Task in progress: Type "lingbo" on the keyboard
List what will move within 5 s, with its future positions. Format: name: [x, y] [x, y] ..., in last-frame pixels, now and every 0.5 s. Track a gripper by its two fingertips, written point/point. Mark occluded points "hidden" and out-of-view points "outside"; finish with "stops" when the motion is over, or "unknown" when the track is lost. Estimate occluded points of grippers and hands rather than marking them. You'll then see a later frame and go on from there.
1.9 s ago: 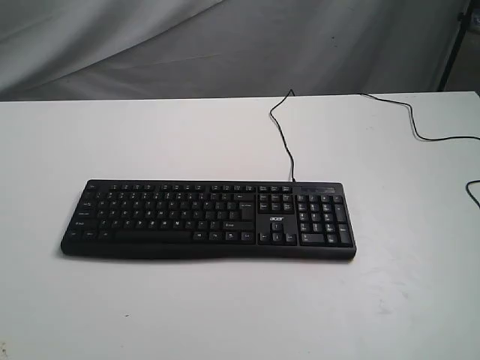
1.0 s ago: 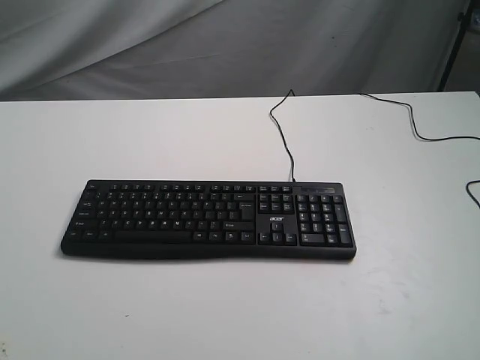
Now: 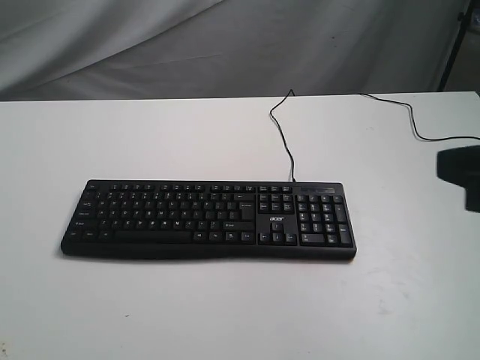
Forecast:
robot's right gripper: [450, 162]/[450, 162] [241, 183]/[241, 183] [199, 182]/[199, 182] [173, 187]/[173, 187] [184, 188]/[184, 188] [186, 196]/[186, 196] [193, 206]/[193, 206] [194, 206]/[194, 206] [192, 203]/[192, 203] stops

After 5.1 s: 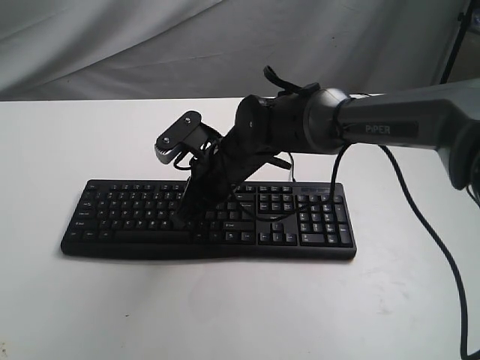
robot's right gripper: [192, 201]/[192, 201] [194, 205]/[194, 205] [194, 206]/[194, 206] [195, 212]/[195, 212] [178, 189]/[178, 189] [179, 199]/[179, 199] [179, 197]/[179, 197] [179, 197]/[179, 197] [181, 204]/[181, 204] [179, 199]/[179, 199] [155, 211]/[155, 211]

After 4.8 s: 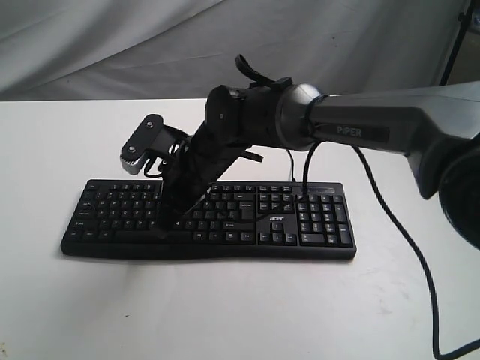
robot's right gripper: [165, 208]/[165, 208] [157, 216]/[157, 216] [157, 217]/[157, 217] [160, 222]/[160, 222] [162, 223]/[162, 223] [156, 210]/[156, 210] [154, 207]/[154, 207] [151, 207]/[151, 207] [135, 208]/[135, 208] [137, 206]/[137, 206] [145, 211]/[145, 211]

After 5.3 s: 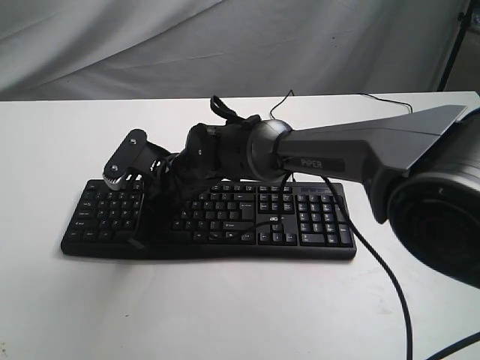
robot's right gripper: [145, 211]/[145, 211] [146, 213]/[146, 213] [143, 206]/[143, 206] [150, 191]/[150, 191] [153, 200]/[153, 200] [155, 205]/[155, 205] [155, 210]/[155, 210] [143, 216]/[143, 216] [146, 219]/[146, 219] [148, 221]/[148, 221] [143, 201]/[143, 201]

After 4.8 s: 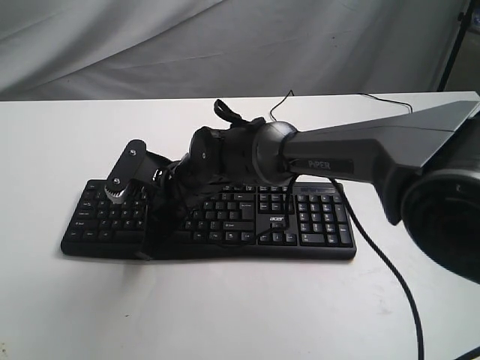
robot's right gripper: [148, 221]/[148, 221] [165, 178]/[165, 178] [186, 188]/[186, 188] [187, 193]/[187, 193] [190, 194]/[190, 194] [191, 198]/[191, 198] [195, 206]/[195, 206] [190, 186]/[190, 186] [213, 168]/[213, 168] [363, 178]/[363, 178] outside

